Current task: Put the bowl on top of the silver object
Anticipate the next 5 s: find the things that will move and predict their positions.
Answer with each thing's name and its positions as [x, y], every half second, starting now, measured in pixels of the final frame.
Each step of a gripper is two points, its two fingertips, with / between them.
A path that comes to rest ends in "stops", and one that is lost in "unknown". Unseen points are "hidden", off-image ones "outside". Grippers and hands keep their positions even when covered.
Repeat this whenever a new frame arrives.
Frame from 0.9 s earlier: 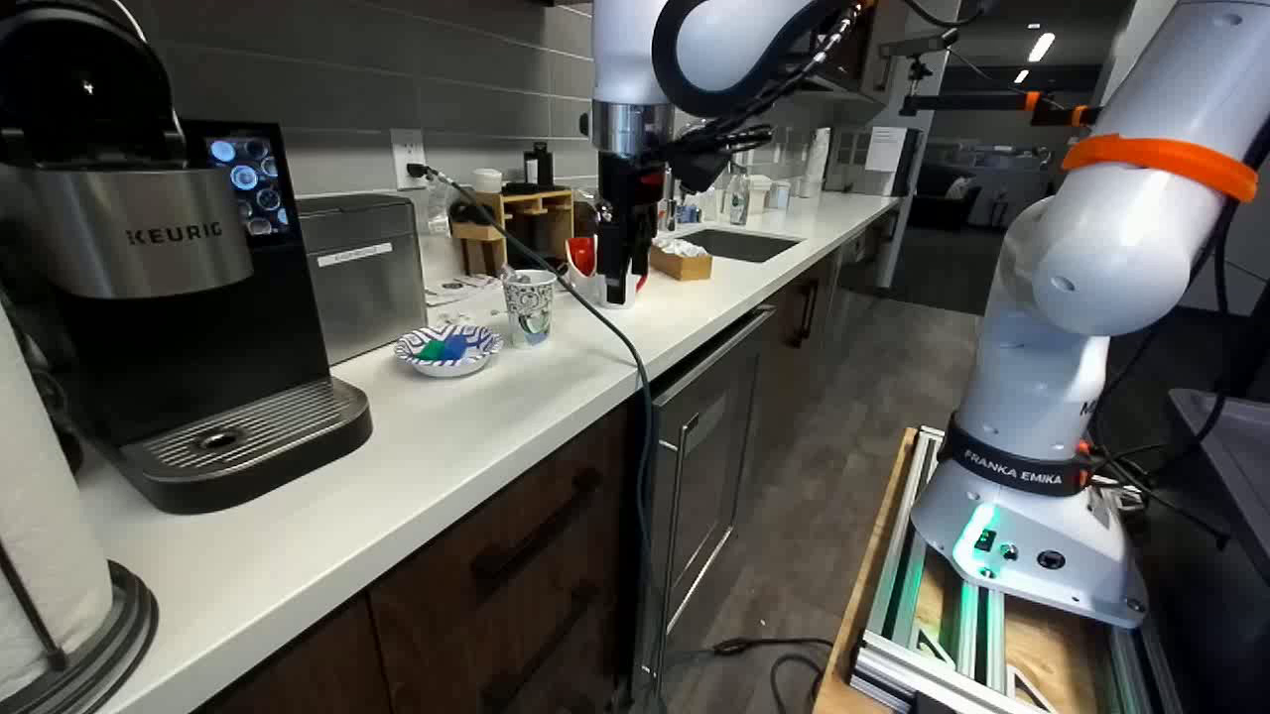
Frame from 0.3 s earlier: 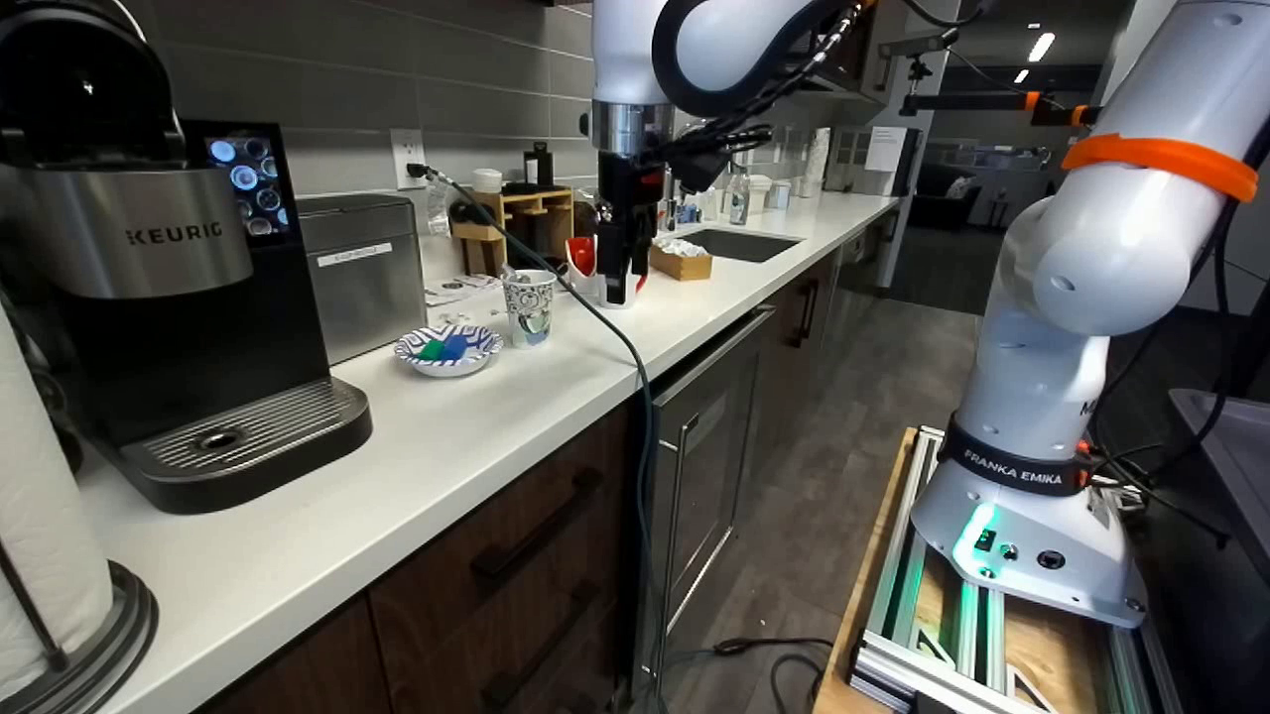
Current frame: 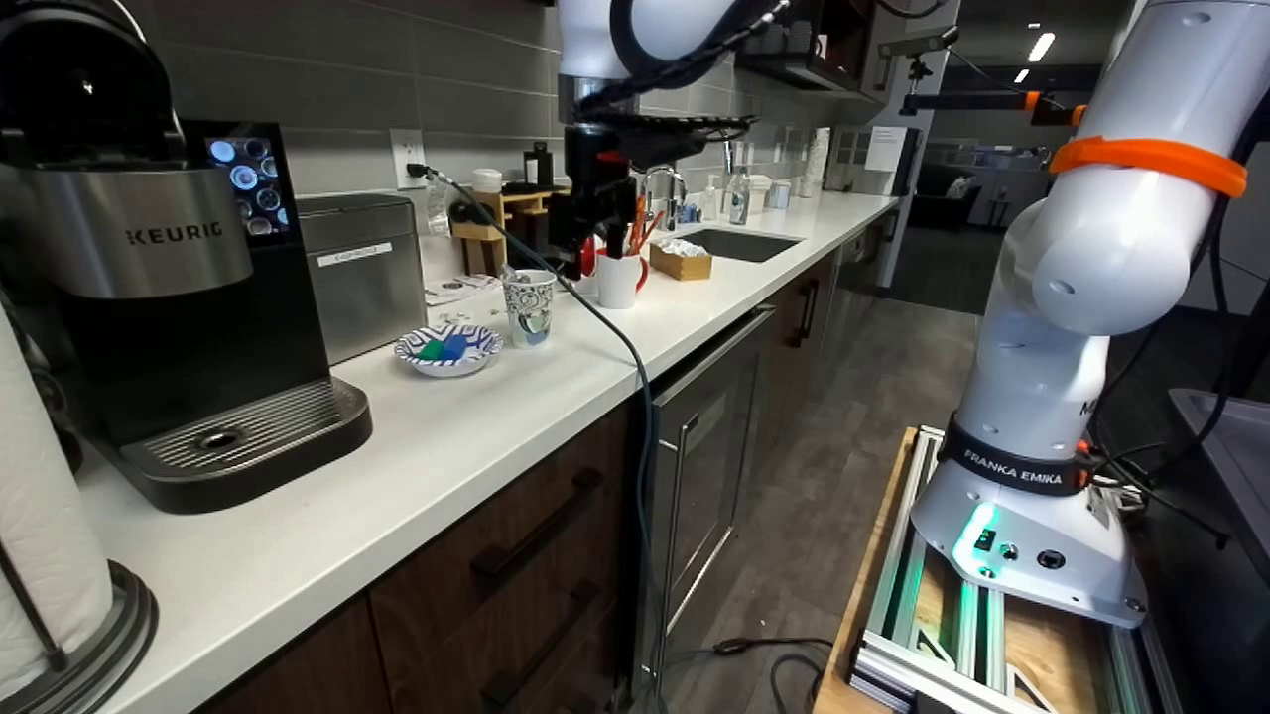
patterned paper bowl: [448, 351] [448, 351] [448, 351] [448, 351] [448, 351] [448, 351] [448, 351] [444, 347] [449, 345] [491, 330] [495, 304]
blue block: [454, 347] [454, 347] [454, 347] [454, 347] [454, 347] [454, 347] [454, 347] [454, 343] [461, 341] hidden [472, 311]
gripper: [613, 259]/[576, 279] [559, 278]/[502, 289] [554, 291]/[491, 297] [553, 337]/[485, 330] [536, 348]/[476, 328] [546, 339]/[498, 316] [525, 357]/[484, 336] [500, 355]/[480, 345] [487, 345]/[485, 344] [523, 306]/[521, 305] [510, 275]/[508, 274]

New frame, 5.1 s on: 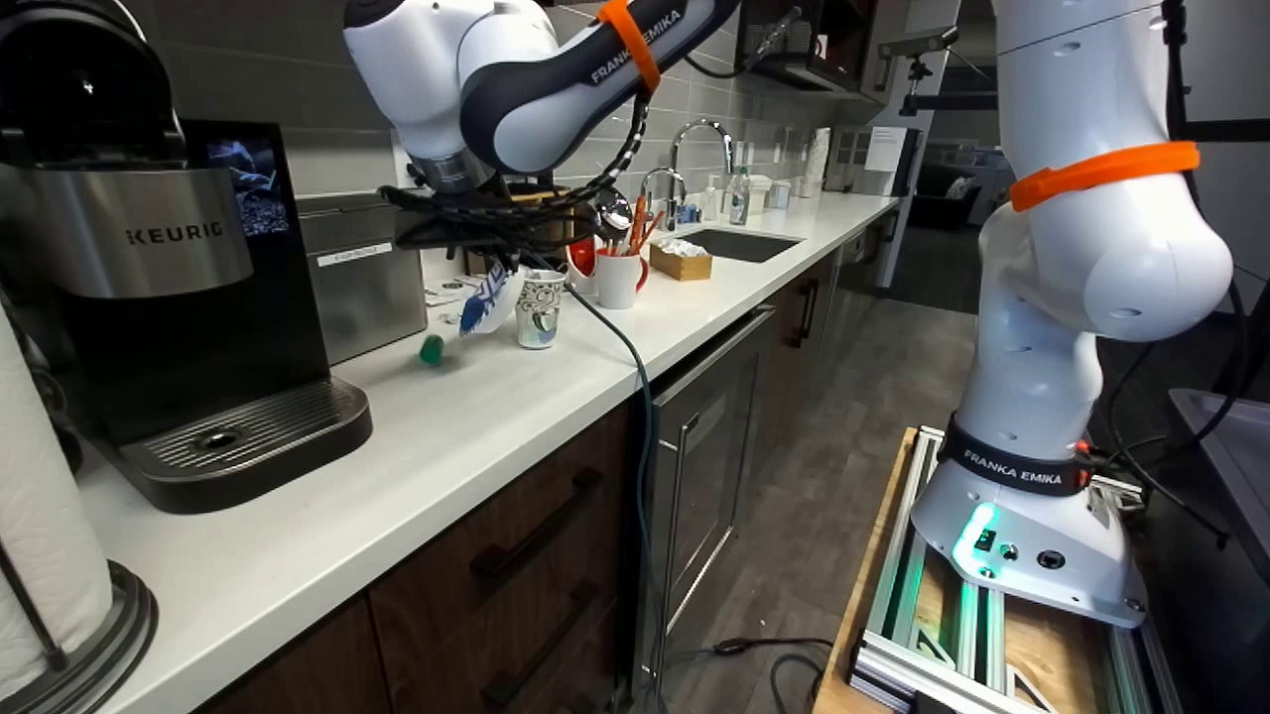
patterned paper bowl: [492, 298] [473, 284] [465, 286] [464, 295] [462, 303] [459, 243] [449, 176] [383, 133] [337, 164] [325, 188] [327, 188]
green block: [431, 351] [370, 354] [349, 355] stops
blue block: [472, 311] [454, 299] [432, 309] [408, 330] [383, 351] stops
gripper: [512, 266]/[510, 266] [502, 224]/[499, 224] [462, 233]/[460, 234] [474, 282]/[472, 283] [490, 265]/[488, 265] [499, 257]/[497, 256] [498, 164]/[496, 163] [437, 119]/[435, 117] [376, 167]/[374, 166] [379, 187]/[360, 172] [420, 199]/[369, 163]

